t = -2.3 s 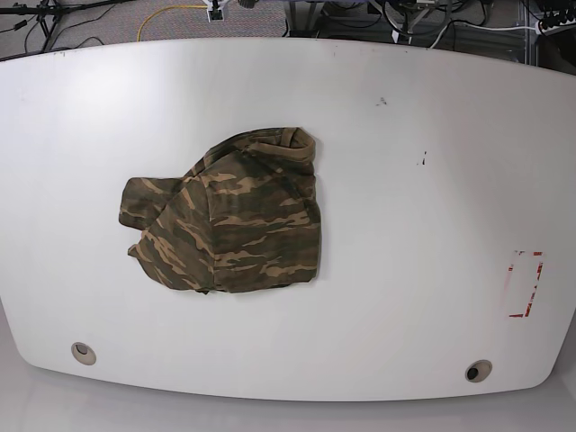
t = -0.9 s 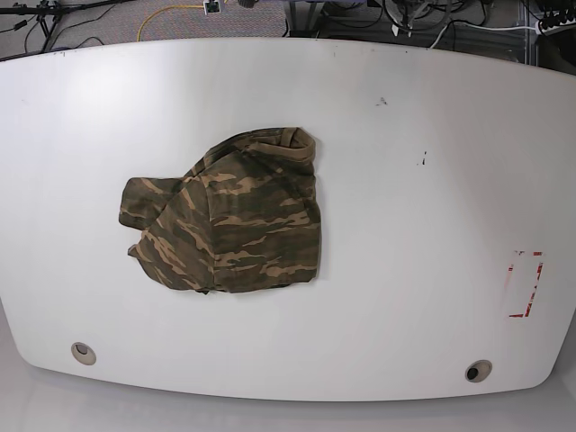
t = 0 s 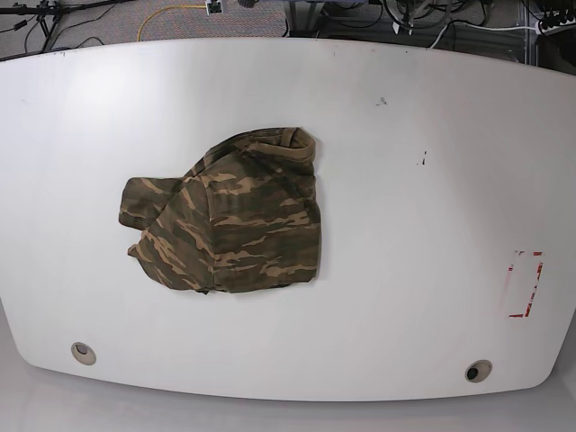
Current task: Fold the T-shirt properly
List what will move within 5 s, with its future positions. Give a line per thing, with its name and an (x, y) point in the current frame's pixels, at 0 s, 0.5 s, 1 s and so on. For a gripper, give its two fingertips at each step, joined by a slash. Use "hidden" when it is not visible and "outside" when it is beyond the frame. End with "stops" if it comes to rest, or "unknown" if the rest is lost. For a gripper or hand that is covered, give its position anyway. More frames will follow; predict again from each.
robot's left gripper: (400, 11)/(377, 8) (399, 15)/(376, 12) (400, 15)/(377, 13) (401, 15)/(378, 13) (401, 17)/(378, 14) (401, 18)/(378, 15) (401, 12)/(378, 10) (398, 15)/(374, 12) (398, 13)/(374, 9) outside outside

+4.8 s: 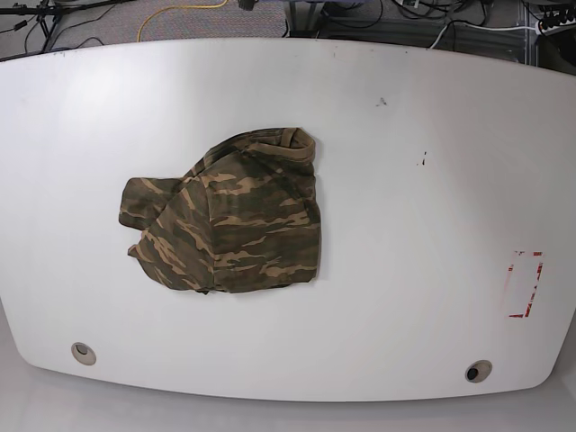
robot's left gripper: outside outside outside (407, 2)/outside (408, 7)/outside (421, 12)/(393, 3) (428, 24)/(401, 15) (430, 36)/(403, 27) (429, 25)/(402, 17) (428, 26)/(401, 18) (441, 26)/(413, 18)
robot's right gripper: outside outside outside outside outside outside outside outside (193, 16)/(184, 17) (192, 11)/(183, 13) outside

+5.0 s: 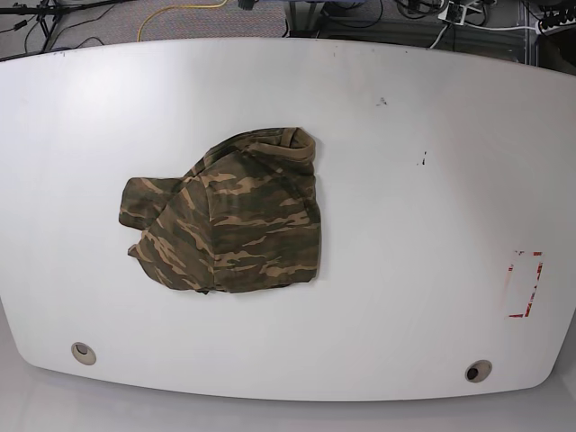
robot's left gripper: (441, 26)/(413, 18) (454, 28)/(424, 18) (469, 43)/(437, 36) (471, 79)/(438, 74) (462, 118)/(428, 112) (446, 123)/(412, 113) (489, 133)/(455, 125) (498, 129)/(464, 122) (497, 124)/(463, 118) stops
robot's right gripper: outside outside (178, 21)/(169, 22) (169, 76)/(160, 76) (206, 114)/(183, 116) (276, 118)/(233, 134) (303, 133)/(265, 158) (316, 120)/(283, 149) (311, 105)/(278, 132) (305, 117)/(274, 143) (300, 128)/(268, 154)

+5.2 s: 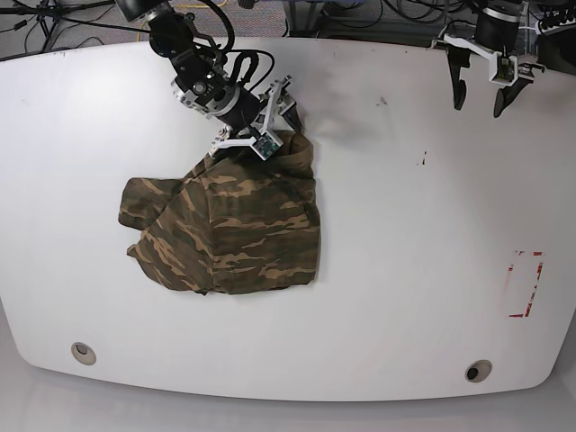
camouflage T-shirt: (231, 220) (234, 217) (239, 203) (234, 226) (232, 262) (270, 309) (310, 340) (334, 343) (350, 335) (353, 329) (356, 324)
robot's left gripper: (497, 120)/(463, 114) (497, 120)/(463, 114) (497, 126)/(464, 119) (498, 155)/(466, 150) (501, 173)/(468, 170) (494, 188)/(461, 186) (472, 200)/(439, 196) (466, 200)/(433, 198) (443, 213)/(409, 210) (392, 203)/(360, 191) (376, 182)/(347, 167)
robot's right gripper: (297, 132)/(268, 156) (286, 144)/(278, 150) (282, 144)/(279, 146) (281, 205)/(278, 207) (267, 333)/(264, 335) outside outside outside outside outside outside

